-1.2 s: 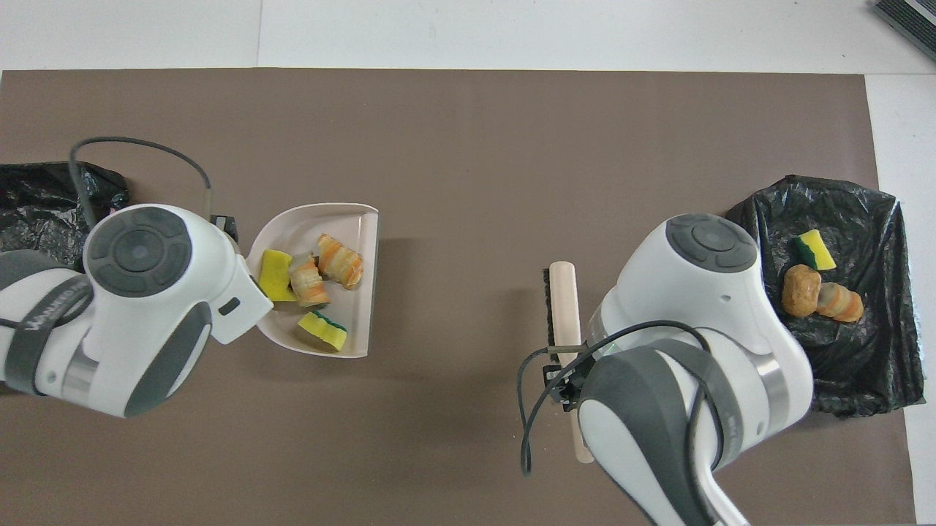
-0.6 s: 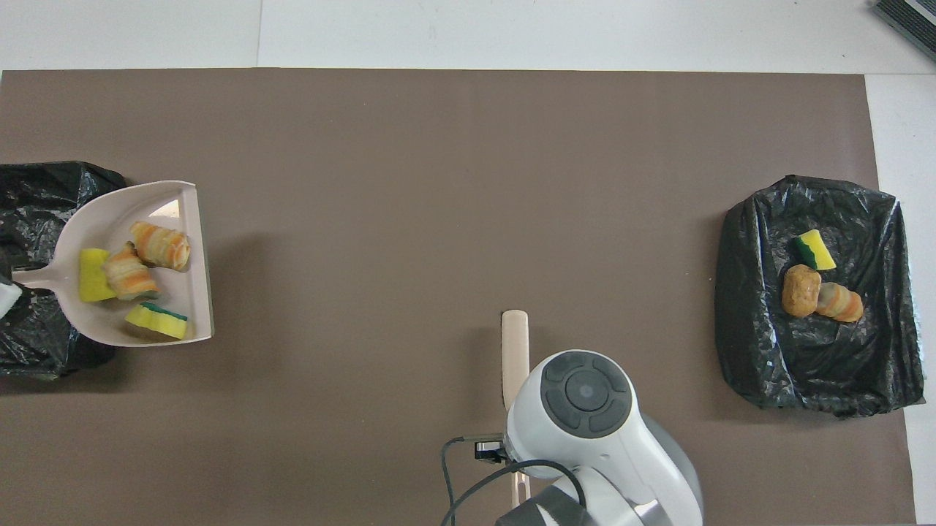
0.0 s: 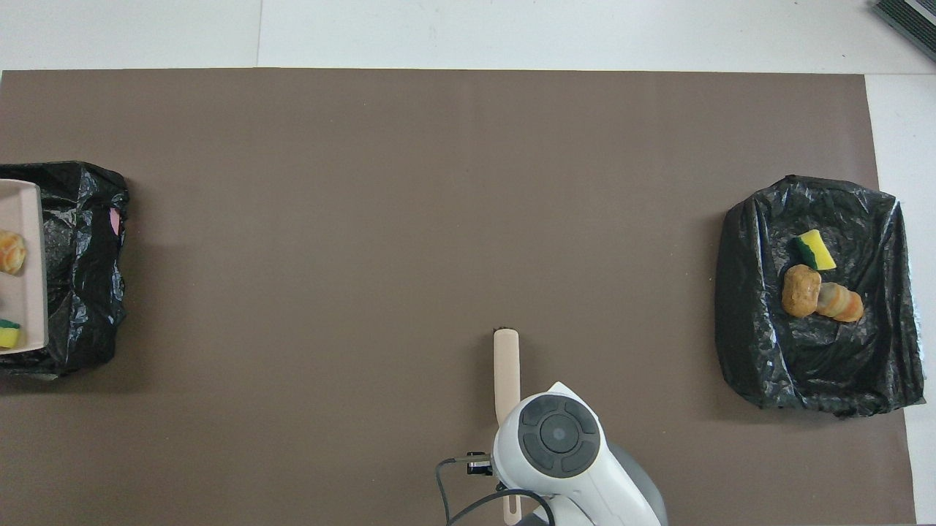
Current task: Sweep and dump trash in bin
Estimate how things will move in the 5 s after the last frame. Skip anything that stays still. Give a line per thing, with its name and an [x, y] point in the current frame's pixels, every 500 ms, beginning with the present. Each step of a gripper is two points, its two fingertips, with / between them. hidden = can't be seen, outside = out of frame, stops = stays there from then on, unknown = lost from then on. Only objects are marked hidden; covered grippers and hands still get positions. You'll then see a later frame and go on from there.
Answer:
beige dustpan: [9, 266] hidden hidden hidden hidden hidden hidden hidden [85, 216] [255, 228] [354, 211]
robot's left gripper: outside outside outside outside outside outside outside outside outside [202, 276]/[181, 266] [334, 262]/[313, 258]
robot's right gripper: [518, 467]/[502, 467] [510, 470]/[494, 471] [507, 468]/[492, 467] [517, 463]/[468, 463] [531, 415]/[473, 413] [596, 336]/[536, 335] [662, 294]/[596, 293] [692, 284]/[620, 282] [802, 270]/[723, 260] outside/[884, 276] outside/[877, 287]

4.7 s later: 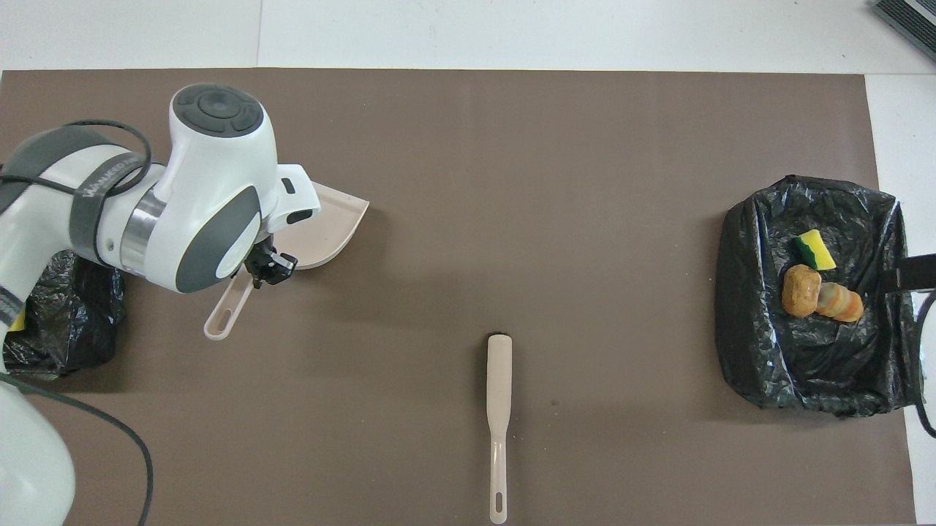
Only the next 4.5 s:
beige dustpan: [297, 234] [384, 199] [460, 190] [473, 185] [480, 190] [479, 201] stops
robot's left gripper: [256, 280]/[235, 272] [377, 247]/[357, 245] [467, 240]/[448, 241] [482, 236]/[463, 237] [489, 242]/[470, 242] [490, 242]/[460, 243] [449, 227]/[389, 219] [288, 223]/[213, 211] [137, 266]/[48, 253] [71, 275]/outside
robot's right gripper: outside/[891, 282] outside/[876, 288] stops

